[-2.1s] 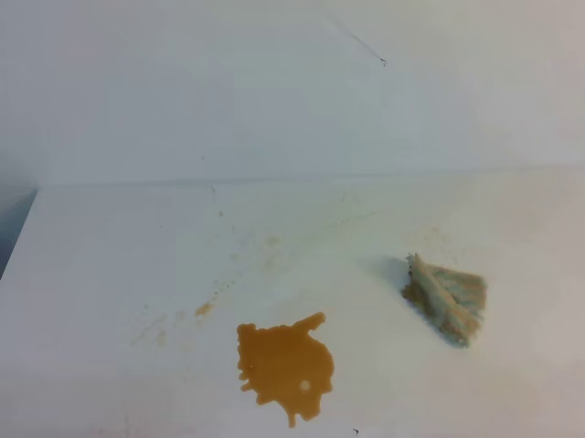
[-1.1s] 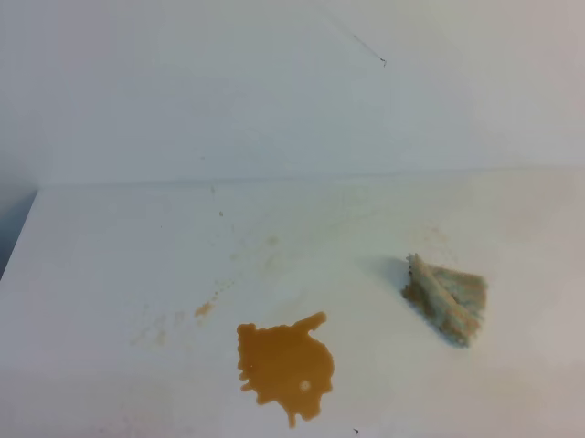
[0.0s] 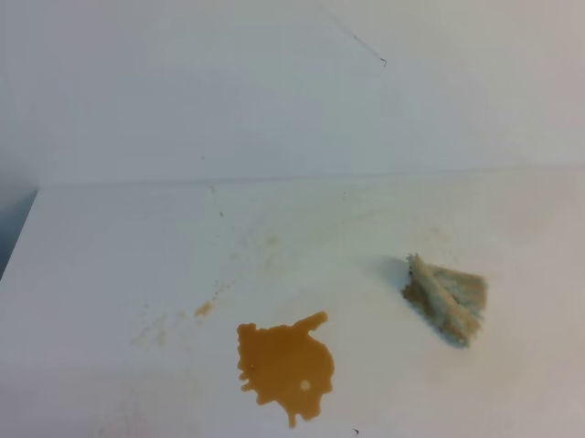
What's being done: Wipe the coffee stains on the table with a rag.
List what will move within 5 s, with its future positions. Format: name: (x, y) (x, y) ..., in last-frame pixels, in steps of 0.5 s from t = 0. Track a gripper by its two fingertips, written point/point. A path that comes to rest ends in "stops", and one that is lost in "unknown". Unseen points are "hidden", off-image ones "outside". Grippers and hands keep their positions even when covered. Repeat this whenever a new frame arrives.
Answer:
stained greenish rag: (445, 297) (445, 297) (445, 297) (445, 297) (445, 297) (439, 295) (407, 282) (353, 293) (242, 383) (259, 369) (294, 310)
robot's right gripper: outside outside outside outside (483, 245)/(516, 230) (443, 302)/(485, 278) (446, 322)/(456, 316) (365, 305)/(368, 302) (264, 398)/(268, 395) (280, 383)/(283, 379) (309, 326)/(313, 324)

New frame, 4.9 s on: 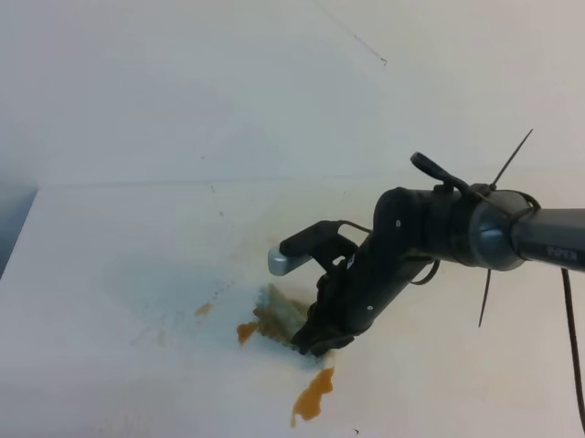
stained greenish rag: (294, 324) (292, 255) (340, 296) (314, 360) (281, 390) (280, 355) (288, 306) (296, 287) (306, 391) (287, 390) (322, 358)
robot's right gripper: (308, 339)/(311, 336) (322, 275)/(325, 271) (355, 306)/(356, 302) (330, 377)/(331, 373) (302, 415)/(304, 410) (257, 340)/(260, 336) (243, 328)/(246, 325) (305, 280)/(308, 278) (327, 388)/(329, 384) (308, 423)/(311, 420) (334, 299)/(337, 298)

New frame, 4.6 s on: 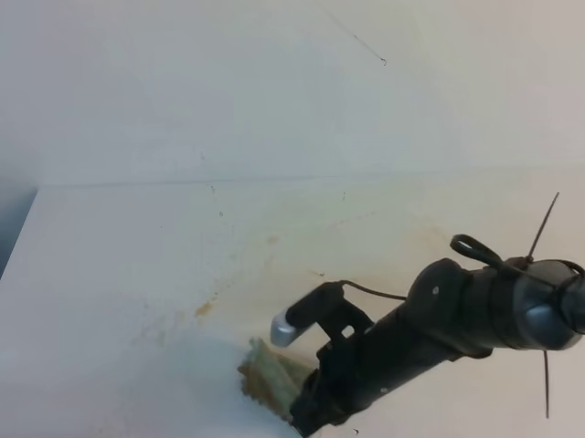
stained greenish rag: (282, 384) (333, 352) (383, 320) (414, 300) stops
robot's right gripper: (300, 402)/(303, 399) (358, 287)/(361, 286) (430, 308)/(448, 299) (438, 261)/(450, 255) (551, 204)/(553, 204) outside outside outside outside outside outside

